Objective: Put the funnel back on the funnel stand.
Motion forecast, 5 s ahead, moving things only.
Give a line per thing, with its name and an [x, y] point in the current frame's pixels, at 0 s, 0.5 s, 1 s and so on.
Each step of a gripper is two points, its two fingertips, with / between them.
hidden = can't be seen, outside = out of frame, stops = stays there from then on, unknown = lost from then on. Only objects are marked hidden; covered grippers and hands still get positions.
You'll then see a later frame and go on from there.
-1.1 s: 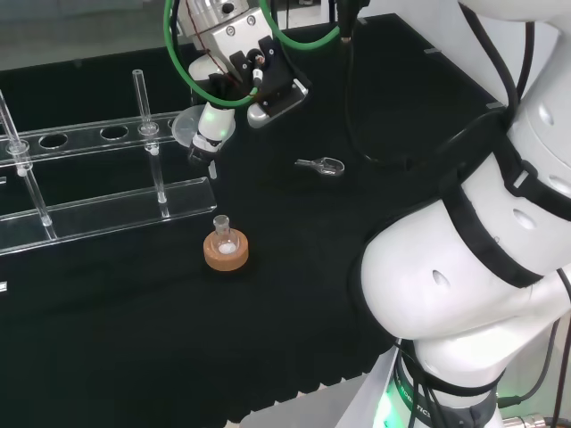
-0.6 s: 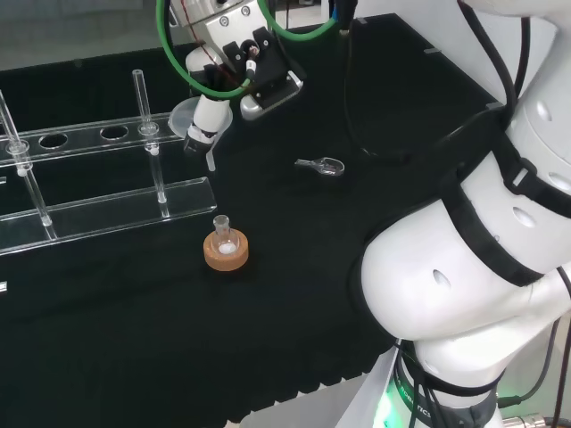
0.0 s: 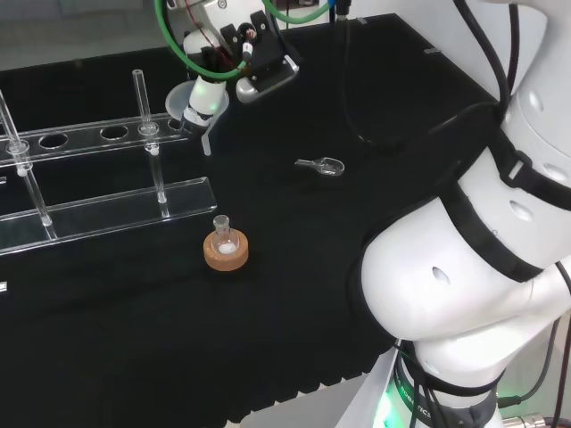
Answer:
translucent plastic funnel: [197, 107] [192, 82] [184, 60] [174, 64] [173, 72] [178, 79] [180, 86] [182, 92] [182, 98] [179, 104] [177, 108]
robot gripper: [190, 136]/[188, 107] [182, 112]/[182, 84] [174, 87]/[174, 61] [163, 90]/[164, 63] [164, 97]/[165, 71] [168, 105]/[169, 78] [171, 112]/[172, 85] [173, 118]/[174, 91] [175, 125]/[175, 97] [170, 128]/[171, 101] [165, 129]/[167, 103]

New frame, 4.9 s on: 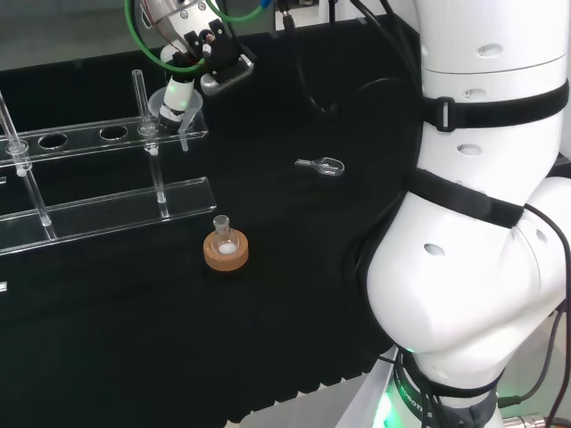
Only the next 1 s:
robot gripper: [167, 131]/[168, 104] [159, 123]/[164, 98] [151, 115]/[161, 92]

